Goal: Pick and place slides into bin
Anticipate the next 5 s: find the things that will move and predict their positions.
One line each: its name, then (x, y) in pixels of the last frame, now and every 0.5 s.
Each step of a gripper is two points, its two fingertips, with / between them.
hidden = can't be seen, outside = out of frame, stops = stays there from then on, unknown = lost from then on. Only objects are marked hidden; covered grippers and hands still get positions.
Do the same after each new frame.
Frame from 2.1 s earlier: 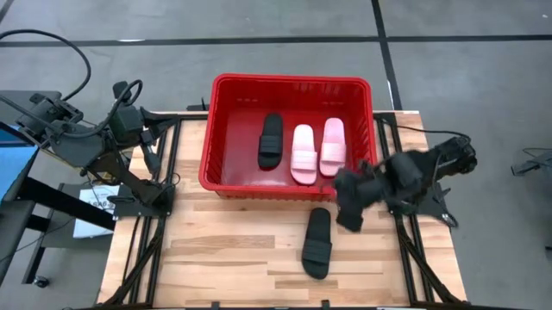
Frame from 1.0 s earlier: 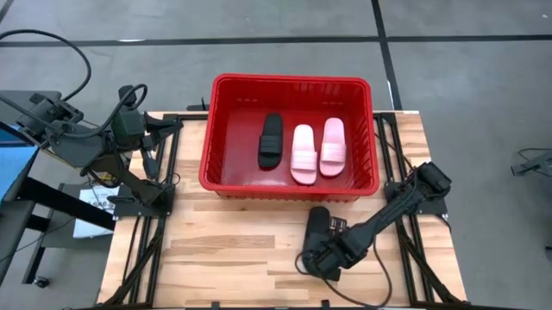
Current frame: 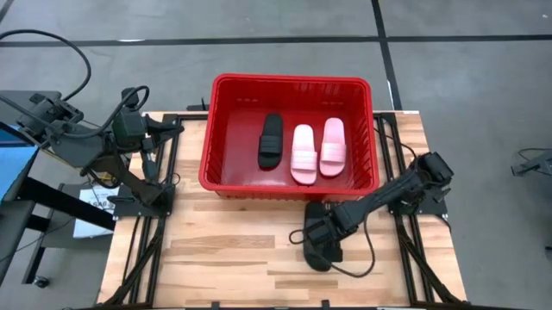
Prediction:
black slide sandal: (317, 237) (315, 246) (313, 249) (311, 242) (313, 231) (310, 223) (303, 219) (296, 205) (290, 188) (286, 178) (284, 178)
robot's left gripper: (185, 129)/(185, 129) (185, 132)/(185, 132) (185, 132)/(185, 132) (193, 139)/(193, 139) (224, 158)/(224, 158) (256, 144)/(256, 144) (267, 147)/(269, 156) (271, 148)/(272, 159) (278, 149)/(281, 159) (290, 153)/(293, 162) (292, 156)/(292, 159)
robot's right gripper: (327, 242)/(327, 229) (322, 256)/(322, 247) (320, 256)/(320, 256) (317, 254)/(317, 254) (320, 243)/(320, 243) (323, 237)/(323, 237) (319, 235)/(319, 235) (307, 210)/(307, 210) (300, 195)/(300, 195) stops

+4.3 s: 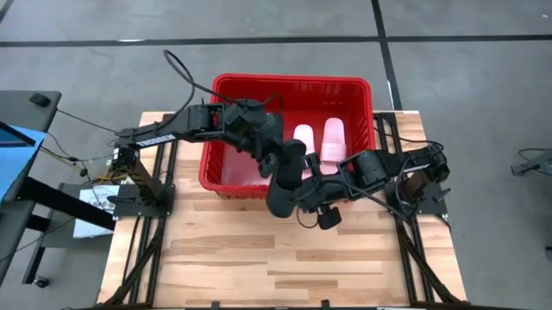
black slide sandal: (286, 178) (285, 178) (283, 178) (272, 154) (253, 115) (247, 109) (248, 126) (248, 133) (246, 134) (245, 135) (243, 138)
robot's left gripper: (285, 152)/(289, 161) (292, 156)/(292, 158) (290, 158)/(290, 160) (275, 137)/(276, 140) (245, 93)/(246, 95) (244, 78)/(245, 80) (248, 105)/(248, 106) (245, 116)/(246, 117) stops
robot's right gripper: (300, 193)/(300, 193) (299, 193)/(299, 193) (295, 196)/(294, 190) (313, 195)/(310, 178) (314, 179)/(316, 162) (314, 154)/(318, 137) (319, 134)/(324, 118) stops

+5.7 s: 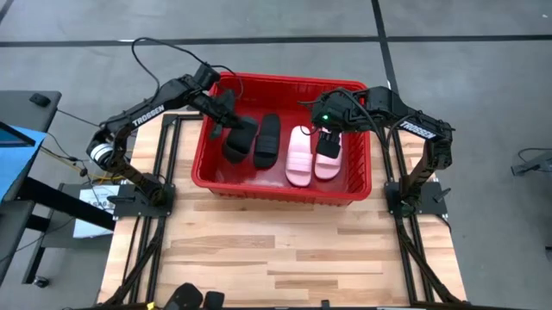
black slide sandal: (240, 140) (243, 146) (244, 152) (243, 152) (241, 152) (239, 150) (239, 149) (239, 148) (240, 146) stops
robot's left gripper: (243, 125)/(242, 127) (247, 130)/(246, 132) (248, 138)/(247, 140) (248, 137)/(247, 141) (244, 132)/(243, 138) (240, 129)/(239, 135) (239, 128)/(238, 134) (239, 124)/(237, 136) (237, 121)/(235, 133) (235, 118)/(233, 130) (232, 116)/(232, 128)

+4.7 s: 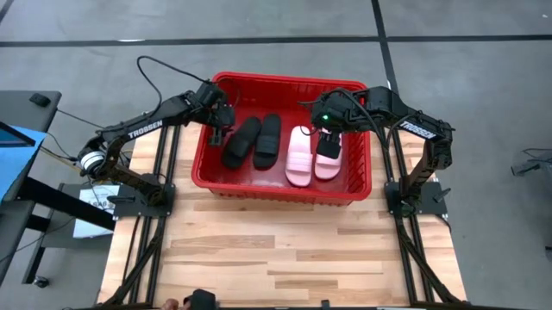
robot's left gripper: (234, 117)/(232, 129) (231, 105)/(232, 117) (196, 82)/(203, 95) (179, 115)/(185, 125) (184, 129)/(189, 138) (200, 165)/(195, 178) (203, 182)/(198, 194) (199, 187)/(196, 200) (203, 189)/(201, 202) (205, 199)/(202, 210) (205, 203)/(202, 213)
robot's right gripper: (319, 133)/(324, 117) (318, 132)/(323, 117) (319, 128)/(325, 111) (361, 154)/(359, 137) (385, 182)/(376, 165) (395, 189)/(382, 173) (393, 221)/(378, 205) (400, 233)/(384, 220) (388, 241)/(374, 230) (378, 239)/(367, 227) (378, 239)/(367, 227)

